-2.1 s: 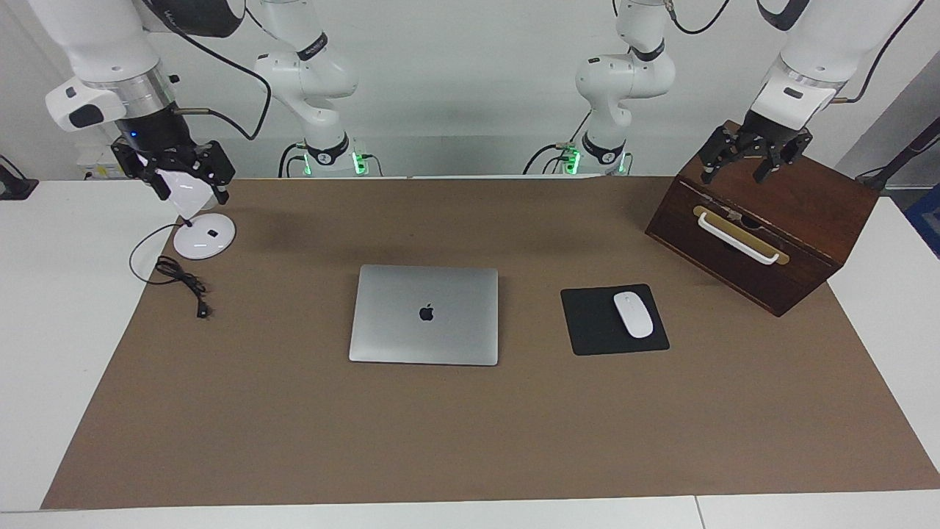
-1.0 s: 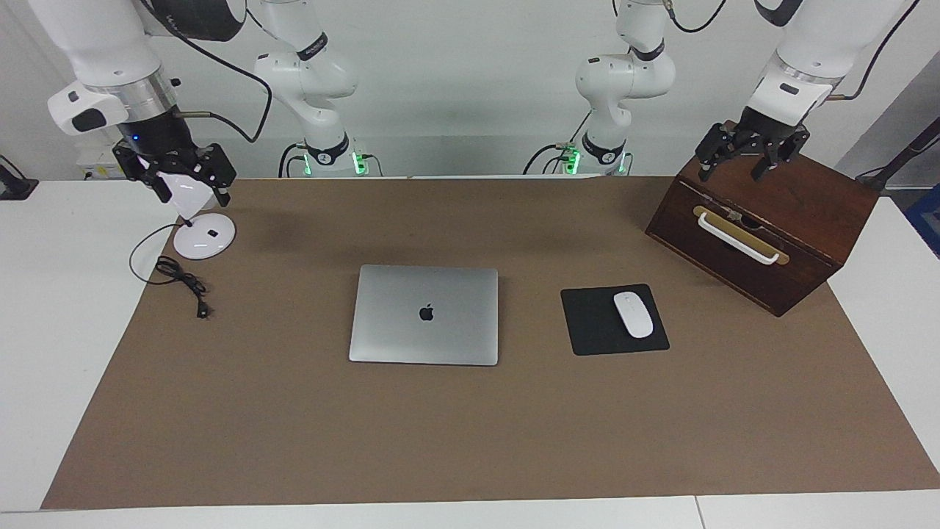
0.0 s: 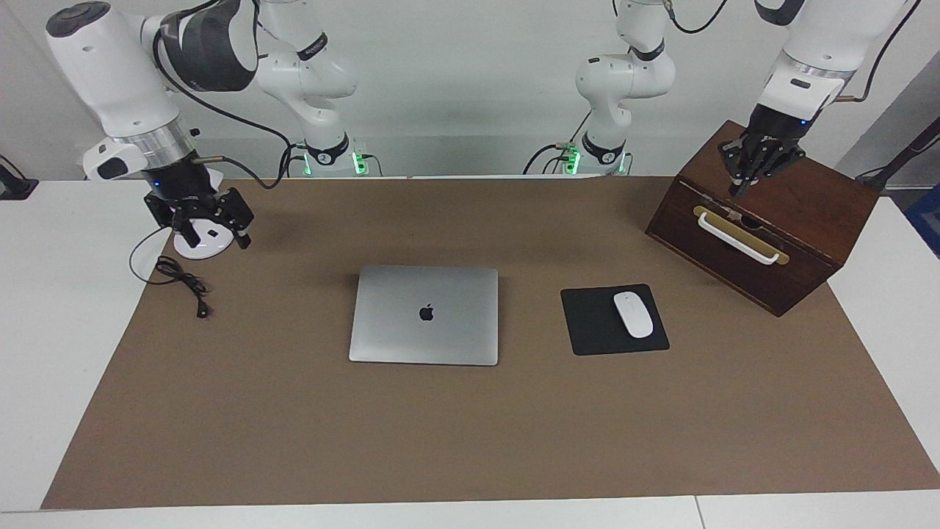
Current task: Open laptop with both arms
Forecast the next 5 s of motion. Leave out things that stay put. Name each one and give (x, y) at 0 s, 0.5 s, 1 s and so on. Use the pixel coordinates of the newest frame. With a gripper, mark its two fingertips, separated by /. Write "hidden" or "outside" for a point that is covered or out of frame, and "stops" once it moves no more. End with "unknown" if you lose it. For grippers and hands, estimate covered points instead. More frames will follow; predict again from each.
robot's left gripper: (737, 194)/(737, 194) (735, 205)/(735, 205) (700, 222)/(700, 222) (643, 225)/(643, 225) (599, 226)/(599, 227) (572, 229)/(572, 229) (533, 243)/(533, 243) (516, 249)/(516, 249) (512, 253)/(512, 254) (503, 264)/(503, 264) (495, 269)/(495, 269)
robot's right gripper: (202, 245)/(248, 247) (235, 240)/(268, 244) (283, 235)/(295, 240) (352, 225)/(359, 227) (399, 215)/(403, 218) (395, 226)/(400, 234) (397, 239)/(404, 250) (395, 248)/(402, 261) (396, 250)/(403, 264) (399, 255)/(406, 269) (402, 261)/(410, 276)

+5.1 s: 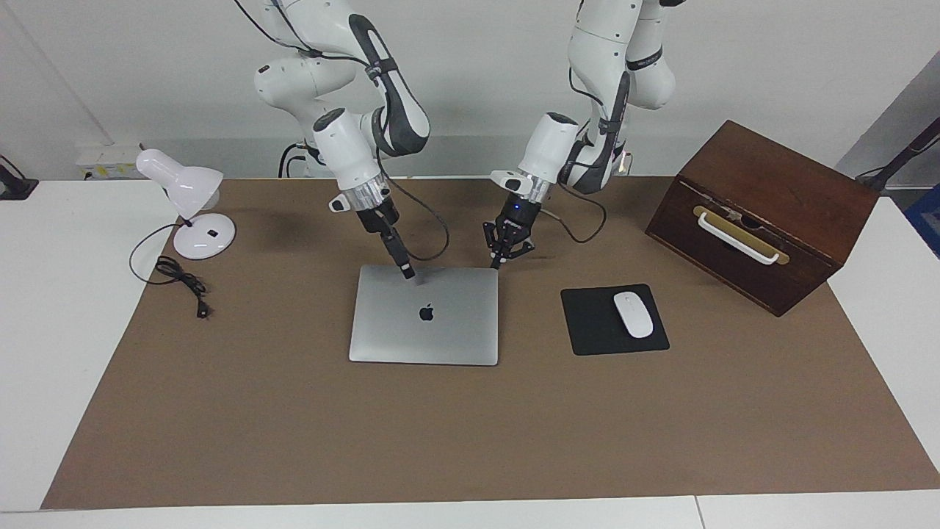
robot's right gripper: (402, 261)/(410, 276) (402, 261)/(409, 276) (401, 262)/(408, 277) (400, 262)/(407, 277) (398, 263)/(405, 278) (398, 265)/(406, 279) (403, 269)/(411, 283) (409, 278)/(415, 292) (408, 288)/(412, 301) (405, 300)/(408, 314) (401, 312)/(403, 325)

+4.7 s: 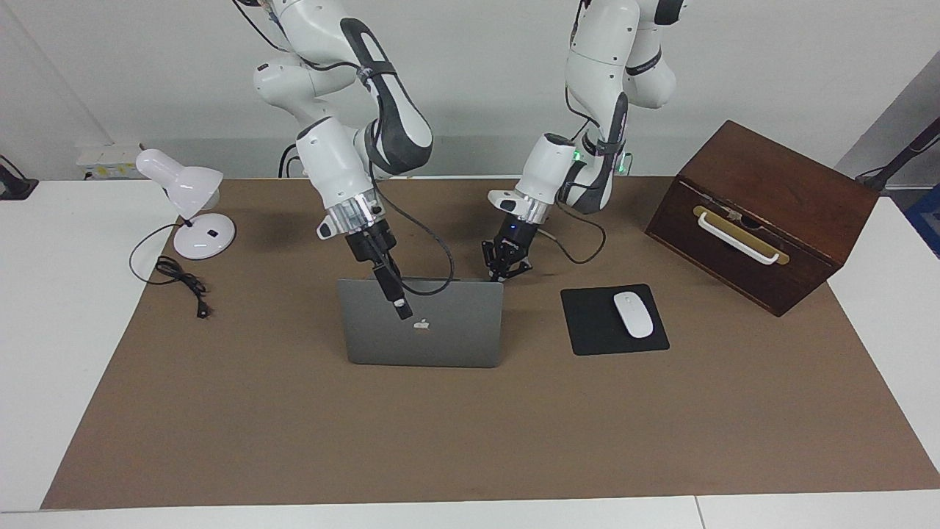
robot's left gripper: (492, 289)/(492, 290) (492, 289)/(492, 290) (492, 289)/(492, 290) (492, 289)/(492, 290) (492, 289)/(492, 290) (490, 291)/(491, 291) (497, 291)/(498, 291) (539, 282)/(539, 282) (627, 262)/(644, 265) (674, 243)/(724, 245) (711, 208)/(761, 206)
robot's right gripper: (404, 305)/(406, 319) (399, 314)/(401, 327) (389, 326)/(390, 339) (388, 335)/(389, 350) (399, 329)/(401, 345) (418, 294)/(418, 307) (336, 231)/(335, 240) (185, 218)/(213, 218) (148, 209)/(203, 208) (155, 200)/(213, 202) (159, 181)/(216, 182)

